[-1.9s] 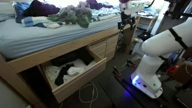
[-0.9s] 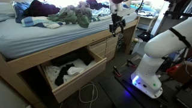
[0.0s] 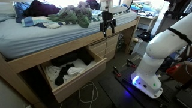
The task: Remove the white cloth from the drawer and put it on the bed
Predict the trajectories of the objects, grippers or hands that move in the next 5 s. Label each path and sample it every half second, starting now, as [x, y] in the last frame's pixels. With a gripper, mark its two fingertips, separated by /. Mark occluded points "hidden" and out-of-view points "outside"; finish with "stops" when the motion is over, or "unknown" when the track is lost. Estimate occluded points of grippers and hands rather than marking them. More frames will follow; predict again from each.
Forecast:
gripper: [112, 33]/[105, 37] [111, 36]/[103, 39] [100, 42]/[93, 46] [98, 43]/[90, 47] [95, 45]/[87, 48] [88, 50]/[81, 55] [85, 54]/[77, 59] [84, 55]/[77, 59] [83, 57]/[76, 62] [79, 60]/[72, 67] [77, 63]/[70, 69]

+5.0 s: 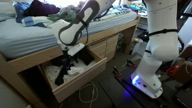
gripper: [77, 63]/[70, 69] [75, 62]/[67, 67] [78, 68]/[70, 73] [78, 70]/[71, 75] [80, 68]/[72, 72] [78, 67]/[71, 72] [78, 69]/[71, 74] [77, 71]/[72, 75] [74, 72]/[74, 73] [71, 70]/[71, 70] [71, 65]/[71, 65]

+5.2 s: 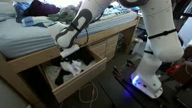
white cloth: [72, 68] [72, 65] [72, 60] [73, 56] [72, 56] [71, 48] [69, 39] [69, 27] [68, 19] [68, 18] [67, 15]
gripper: [72, 63]/[72, 63] [72, 57]/[72, 57] [72, 50]/[71, 50] [70, 44]/[70, 44] [70, 44]/[70, 44] [69, 42]/[69, 42] [67, 22]/[67, 22] [66, 4]/[66, 4] outside outside outside

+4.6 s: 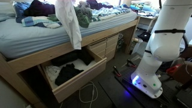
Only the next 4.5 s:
white cloth: [68, 18] [67, 14] [66, 11] [64, 8] [63, 8] [61, 11] [60, 11] [56, 11] [56, 14] [56, 13]
gripper: outside outside outside outside outside outside outside outside [48, 10]/[48, 10] [51, 6]/[46, 7]

